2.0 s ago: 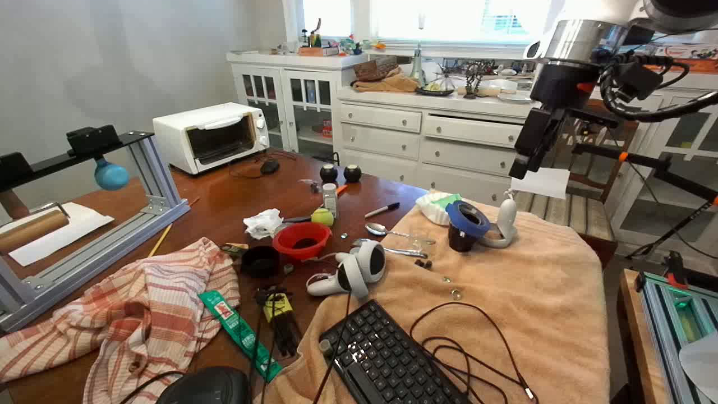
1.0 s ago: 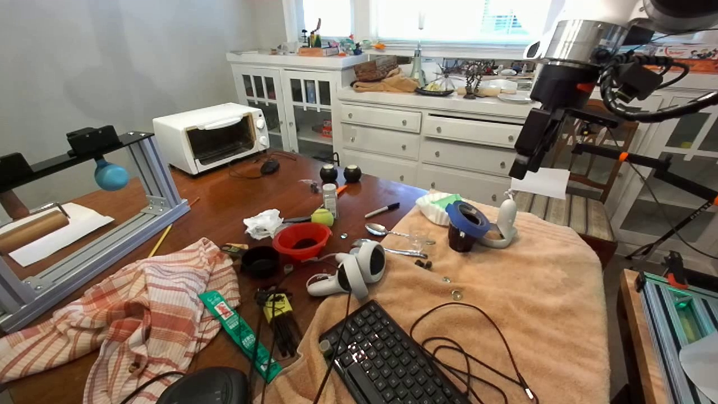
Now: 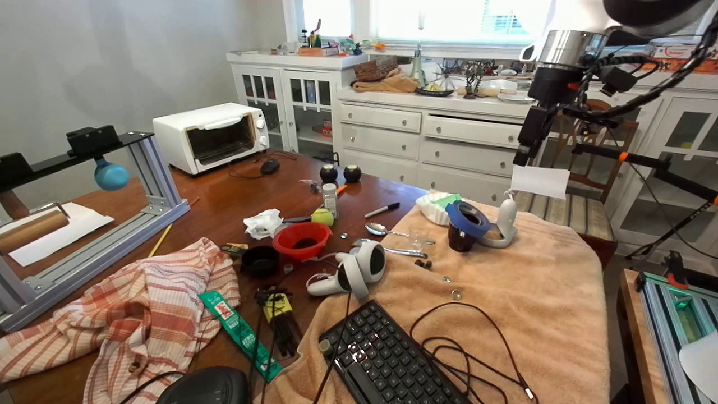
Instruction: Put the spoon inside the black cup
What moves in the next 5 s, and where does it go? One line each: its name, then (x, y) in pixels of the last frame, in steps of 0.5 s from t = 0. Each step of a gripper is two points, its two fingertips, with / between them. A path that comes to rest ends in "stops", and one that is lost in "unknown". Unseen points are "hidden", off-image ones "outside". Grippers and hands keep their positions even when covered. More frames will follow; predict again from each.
gripper: (528, 157)/(519, 165) (499, 130)/(495, 137) (467, 123)/(465, 127) (460, 124)/(458, 127) (433, 126)/(433, 130) (386, 162)/(390, 162) (377, 185)/(381, 183) (383, 190)/(385, 187) (384, 204)/(386, 200) (386, 215)/(383, 212) (391, 223)/(381, 221)

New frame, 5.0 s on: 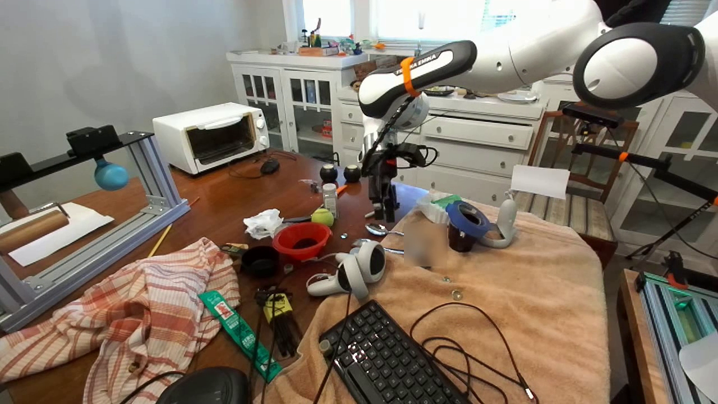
gripper: (391, 223)/(381, 221) (404, 234)/(392, 233) (408, 233)/(392, 233) (413, 237)/(392, 241) (413, 237)/(392, 241) (394, 235)/(374, 241) (384, 229)/(364, 235) (393, 231)/(374, 237) (401, 232)/(382, 237) (398, 223)/(382, 230) (394, 228)/(380, 238)

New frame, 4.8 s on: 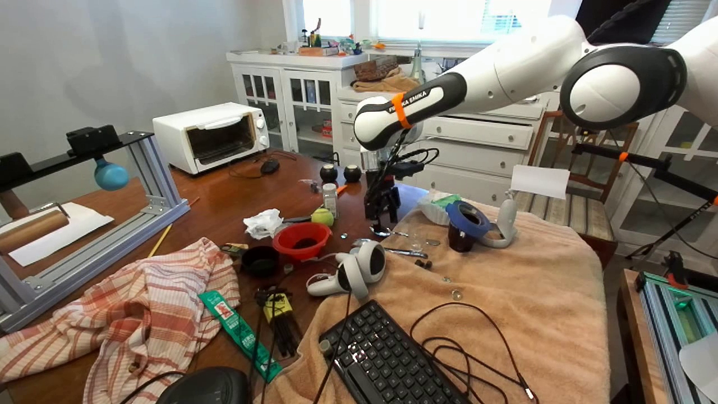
metal spoon: (403, 235) (401, 235) (400, 234) (398, 231) (393, 228) (384, 233) (383, 235) stops
gripper: (394, 223)/(380, 232) (394, 234)/(383, 243) (387, 240)/(384, 242) (386, 240)/(386, 240) (384, 225)/(383, 226) (383, 228)/(380, 230) (382, 231)/(382, 231) (390, 230)/(379, 236) (393, 229)/(375, 239) (388, 234)/(370, 244) (387, 235)/(369, 244)

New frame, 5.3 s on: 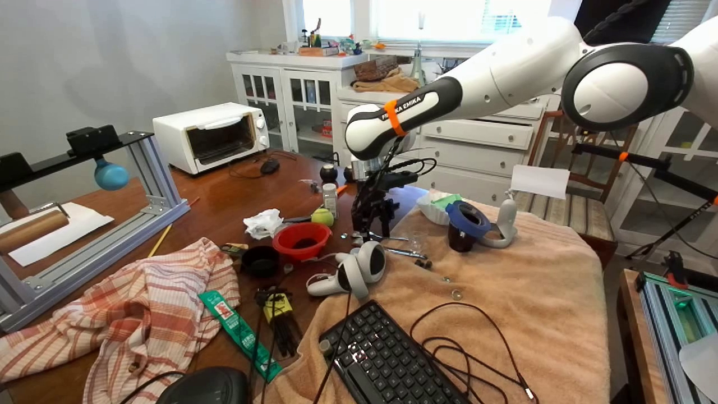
metal spoon: (380, 238) (376, 238) (376, 239) (382, 237) (388, 221) (392, 205) (395, 198) (398, 198) (402, 193) (407, 185) (441, 172)
small clear glass: (416, 241) (424, 246) (432, 251) stops
gripper: (386, 236)/(369, 245) (379, 243)/(371, 247) (376, 243)/(373, 244) (378, 234)/(377, 234) (382, 210)/(381, 210) (384, 199)/(382, 199) (398, 193)/(397, 193) (397, 194)/(396, 193) (397, 193)/(395, 193) (401, 182)/(400, 182) (435, 172)/(434, 171)

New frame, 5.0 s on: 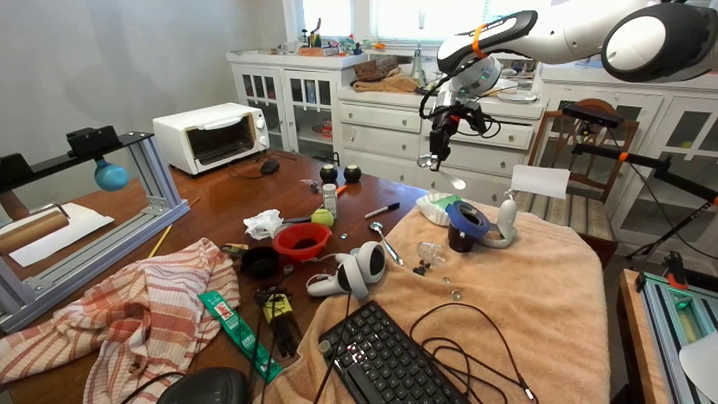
metal spoon: (441, 172) (462, 159) (461, 158) (459, 151) (462, 146) (471, 146) (483, 148) (489, 154) (483, 160) (465, 166) (441, 169)
gripper: (435, 172)/(434, 171) (454, 161)/(454, 159) (452, 160)/(452, 158) (449, 157)/(449, 155) (457, 149)/(458, 147) (466, 149)/(467, 147) (477, 146)/(478, 145) (485, 146)/(487, 145) (481, 153)/(484, 152) (461, 160)/(464, 159) (437, 166)/(438, 166)

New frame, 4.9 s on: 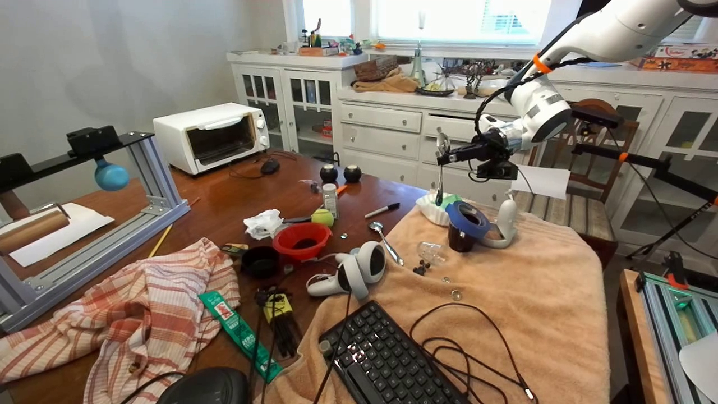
metal spoon: (441, 168) (440, 170) (443, 165) (453, 165) (460, 170) (469, 173) (483, 177) (493, 175) (498, 178) (489, 180) (472, 184)
gripper: (439, 164)/(441, 164) (437, 167)/(438, 167) (441, 160)/(442, 160) (450, 158)/(451, 158) (456, 162)/(457, 162) (466, 168)/(468, 167) (480, 172)/(482, 172) (489, 169)/(492, 169) (494, 172)/(497, 172) (485, 172)/(488, 171) (468, 176)/(470, 176)

